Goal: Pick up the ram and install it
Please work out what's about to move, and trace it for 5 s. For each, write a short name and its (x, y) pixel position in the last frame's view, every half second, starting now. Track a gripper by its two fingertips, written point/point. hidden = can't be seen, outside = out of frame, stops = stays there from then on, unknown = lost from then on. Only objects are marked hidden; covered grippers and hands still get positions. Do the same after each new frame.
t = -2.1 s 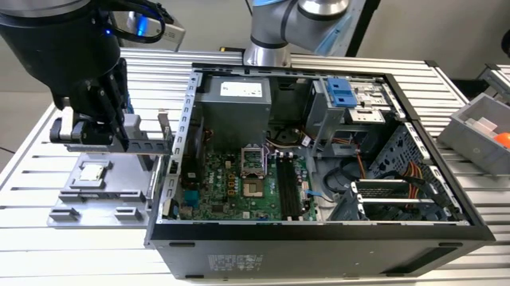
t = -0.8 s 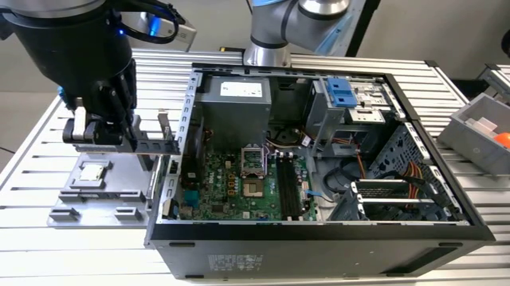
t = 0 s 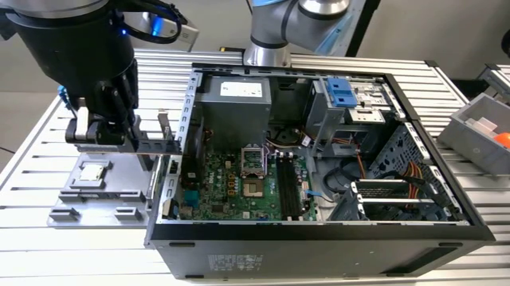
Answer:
blue RAM stick: (129, 146) (132, 146) (134, 146) (137, 146) (139, 147) (146, 147) (151, 147) (154, 147) (158, 147) (161, 147) (164, 147)
gripper: (131, 148)/(131, 148) (134, 148)/(134, 148) (138, 148)/(138, 148) (141, 148)/(141, 148) (145, 148)/(145, 148) (151, 148)/(151, 148) (155, 148)/(155, 148) (158, 148)/(158, 148) (162, 148)/(162, 148) (165, 148)/(165, 148) (169, 148)/(169, 148)

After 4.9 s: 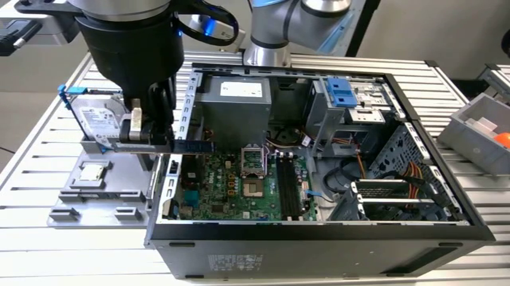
blue RAM stick: (163, 147) (167, 147) (171, 147) (175, 147) (179, 147) (183, 147) (186, 147) (189, 147) (191, 147) (194, 147) (197, 147)
gripper: (168, 148)/(168, 148) (172, 148)/(172, 148) (176, 148)/(176, 148) (180, 148)/(180, 148) (184, 148)/(184, 148) (188, 148)/(188, 148) (191, 148)/(191, 148) (193, 148)/(193, 148) (196, 148)/(196, 148) (199, 149)/(199, 149) (201, 149)/(201, 149)

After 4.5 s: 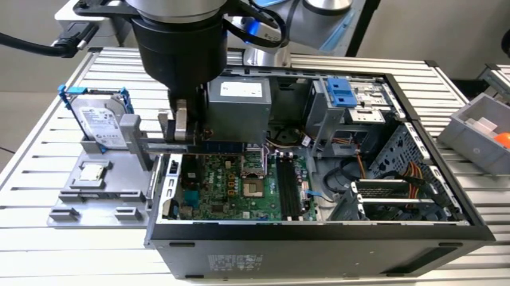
blue RAM stick: (194, 147) (197, 147) (199, 147) (204, 147) (210, 147) (214, 147) (218, 147) (222, 147) (225, 146) (229, 146) (232, 146)
gripper: (199, 149)/(199, 149) (201, 149)/(201, 149) (204, 149)/(204, 149) (209, 149)/(209, 149) (213, 149)/(213, 149) (217, 149)/(217, 149) (222, 149)/(222, 149) (226, 149)/(226, 149) (229, 148)/(229, 148) (233, 148)/(233, 148) (237, 148)/(237, 148)

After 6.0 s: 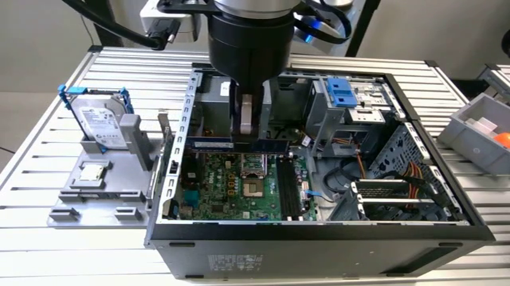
blue RAM stick: (238, 145) (241, 145) (245, 145) (247, 145) (250, 144) (253, 143) (256, 142) (260, 141) (263, 140) (265, 139) (267, 138)
gripper: (243, 147)/(243, 147) (246, 147)/(246, 147) (249, 147)/(249, 147) (252, 147)/(252, 147) (255, 146)/(255, 146) (258, 145)/(258, 145) (261, 144)/(261, 144) (263, 143)/(263, 143) (266, 142)/(266, 142) (268, 141)/(268, 141) (270, 140)/(270, 140)

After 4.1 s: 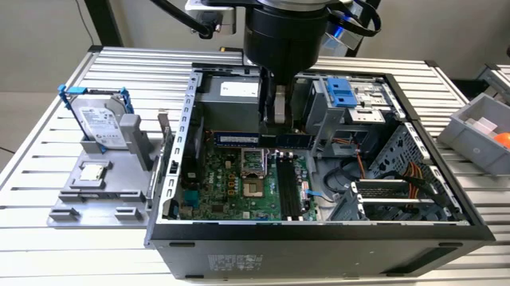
blue RAM stick: (264, 140) (266, 139) (268, 138) (271, 137) (273, 136) (275, 135) (278, 134) (280, 133) (283, 133) stops
gripper: (266, 142)/(266, 142) (269, 141)/(269, 141) (271, 140)/(271, 140) (273, 139)/(273, 139) (275, 138)/(275, 138) (277, 137)/(277, 137) (280, 136)/(280, 136) (282, 135)/(282, 135) (284, 135)/(284, 135) stops

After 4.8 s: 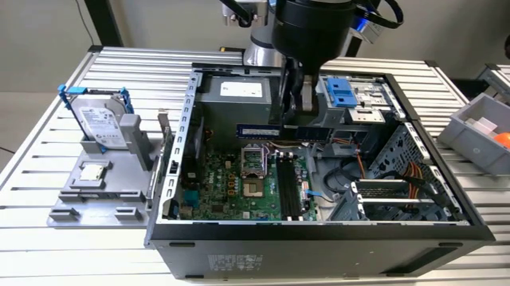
blue RAM stick: (284, 133) (285, 132) (285, 132) (285, 132) (285, 131) (285, 129) (285, 128) (286, 126) (286, 124) (287, 117) (290, 115)
gripper: (286, 135)/(286, 135) (286, 135)/(286, 135) (286, 135)/(286, 135) (286, 135)/(286, 135) (286, 133)/(286, 133) (286, 131)/(286, 131) (286, 130)/(286, 130) (287, 130)/(287, 130) (286, 125)/(286, 125) (287, 117)/(287, 117) (290, 116)/(290, 116)

